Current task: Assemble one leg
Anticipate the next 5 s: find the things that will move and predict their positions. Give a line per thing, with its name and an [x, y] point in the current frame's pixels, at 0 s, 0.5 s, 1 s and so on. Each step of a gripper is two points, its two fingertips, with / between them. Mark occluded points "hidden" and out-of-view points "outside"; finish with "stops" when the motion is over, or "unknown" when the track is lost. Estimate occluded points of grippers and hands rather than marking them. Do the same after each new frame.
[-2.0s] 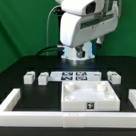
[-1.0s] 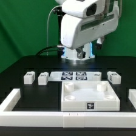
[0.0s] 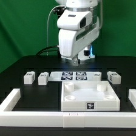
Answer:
white square tabletop: [90, 96] [90, 96] [90, 96] [90, 96] [90, 96] [89, 96] [90, 96] [94, 98] [100, 100] [106, 102] [107, 102]
gripper: [77, 63]/[87, 56] [81, 67]/[85, 61] [86, 75]/[83, 68] [85, 89]/[82, 81] [83, 89]/[82, 82] [83, 86]/[83, 85] [83, 86]/[83, 85] [91, 88]/[90, 88] [100, 92]/[100, 91] [100, 94]/[99, 90] [101, 96]/[98, 88]

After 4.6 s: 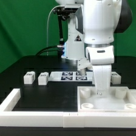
gripper: [100, 95]/[99, 89] [101, 96]/[98, 87] [100, 96]/[98, 87] [102, 77]/[105, 71] [99, 78]/[108, 72] [100, 75]/[117, 72] [107, 72]/[122, 69] [110, 71]/[125, 67] [110, 77]/[125, 72] [108, 80]/[123, 76] [113, 79]/[119, 77]

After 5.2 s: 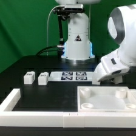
white table leg with tags: [115, 78] [115, 75] [115, 74] [115, 74] [108, 58] [106, 51] [106, 51] [108, 52] [120, 60] [105, 66] [118, 66]
gripper: [113, 79]/[119, 77] [113, 79]/[119, 77] [113, 70]/[120, 68] [113, 74]/[120, 73] [106, 54]/[114, 53] [106, 48]/[113, 47] [106, 48]/[113, 47] [105, 50]/[112, 49] [117, 57]/[125, 56] [104, 58]/[112, 58] [112, 64]/[121, 63]

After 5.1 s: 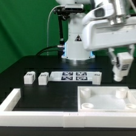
white square tabletop: [107, 102] [107, 102] [107, 102] [107, 102] [107, 102] [105, 101] [102, 100] stops
white table leg with tags: [122, 66] [128, 70] [132, 76] [135, 84] [134, 91] [130, 91] [126, 93] stops
gripper: [119, 63]/[128, 62] [124, 67]/[133, 65] [130, 70]/outside [131, 81]/outside [130, 88]/outside [125, 88]/[135, 86] [120, 89]/[130, 88] [115, 91]/[133, 89] [113, 92]/[135, 89] [113, 90]/[135, 87] [121, 85]/outside

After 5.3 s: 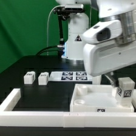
white square tabletop: [102, 100] [102, 100] [102, 100] [101, 100] [103, 101] [105, 101] [107, 102] stops
white table leg with tags: [125, 93] [125, 93] [125, 93] [123, 93] [124, 93] [126, 94] [129, 94] [132, 95] stops
gripper: [117, 86]/outside [114, 87]/outside [111, 90]/[135, 85] [114, 90]/[131, 87] [117, 90]/[128, 87] [116, 88]/[128, 88] [126, 87]/[134, 89] [126, 87]/outside [122, 89]/outside [121, 94]/outside [125, 93]/outside

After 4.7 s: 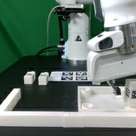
gripper: [120, 95]/outside [127, 93]/outside [124, 92]/outside [127, 91]/[135, 94] [126, 90]/outside [123, 92]/outside [120, 96]/outside [123, 96]/outside [125, 96]/outside [127, 95]/outside [131, 94]/outside

